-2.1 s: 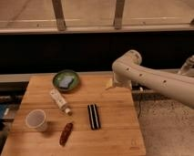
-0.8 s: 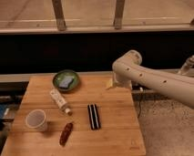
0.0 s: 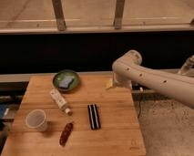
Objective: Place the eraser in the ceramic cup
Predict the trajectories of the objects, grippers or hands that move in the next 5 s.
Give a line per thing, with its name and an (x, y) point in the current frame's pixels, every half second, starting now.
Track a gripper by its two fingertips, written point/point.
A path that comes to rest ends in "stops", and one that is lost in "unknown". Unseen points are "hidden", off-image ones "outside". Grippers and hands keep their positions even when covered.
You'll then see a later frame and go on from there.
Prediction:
black eraser with white stripes: (94, 117) (94, 117) (94, 117) (94, 117) (94, 117) (94, 117) (94, 117) (94, 117) (94, 117) (95, 117) (97, 112)
robot's right gripper: (107, 88)/(127, 87) (101, 92)/(122, 89) (95, 96)/(115, 92) (89, 101)/(108, 96) (85, 106)/(103, 101) (85, 106)/(103, 100) (85, 107)/(103, 102) (83, 109)/(102, 104) (85, 110)/(99, 106) (90, 109)/(94, 108) (93, 104)/(96, 103)

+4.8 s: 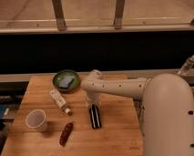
black eraser with white stripes: (95, 116) (99, 107) (89, 96) (80, 86) (61, 82) (46, 81) (44, 81) (43, 82) (34, 90) (30, 97) (28, 101)
robot's right gripper: (91, 108)/(94, 107) (95, 98)/(99, 97) (90, 87)/(94, 85) (75, 76)/(79, 74) (56, 71)/(60, 69) (35, 73)/(38, 70) (35, 73)/(38, 70) (33, 74)/(37, 71) (25, 80)/(29, 78) (19, 88)/(24, 85) (17, 93)/(21, 90)

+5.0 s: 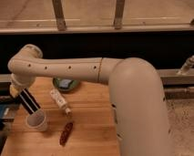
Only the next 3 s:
black eraser with white stripes: (28, 101) (29, 106) (30, 110) (32, 113) stops
robot's right gripper: (17, 93)/(21, 90) (19, 99)/(23, 96) (20, 102)/(24, 99) (23, 104)/(27, 101) (21, 106)/(30, 100) (12, 110)/(31, 94) (10, 111)/(31, 93)

